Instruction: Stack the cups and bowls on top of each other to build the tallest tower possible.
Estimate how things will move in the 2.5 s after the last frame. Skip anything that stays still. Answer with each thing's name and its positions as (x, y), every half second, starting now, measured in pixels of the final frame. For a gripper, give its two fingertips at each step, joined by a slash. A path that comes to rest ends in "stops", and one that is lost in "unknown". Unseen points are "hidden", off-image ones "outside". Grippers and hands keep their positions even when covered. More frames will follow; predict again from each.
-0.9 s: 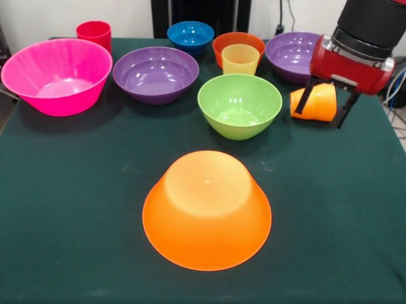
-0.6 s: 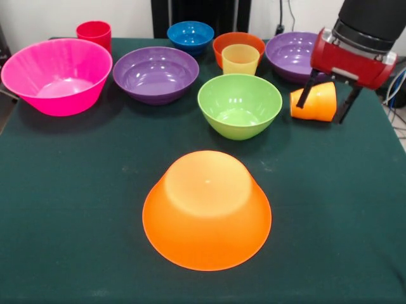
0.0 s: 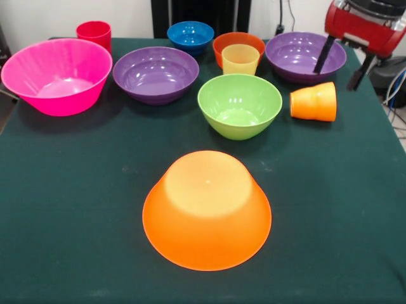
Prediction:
gripper: (350, 88)/(325, 77) (353, 67)/(330, 58) (320, 58)/(300, 48) (284, 49)/(266, 37) (260, 57)/(242, 46) (251, 66)/(233, 56)

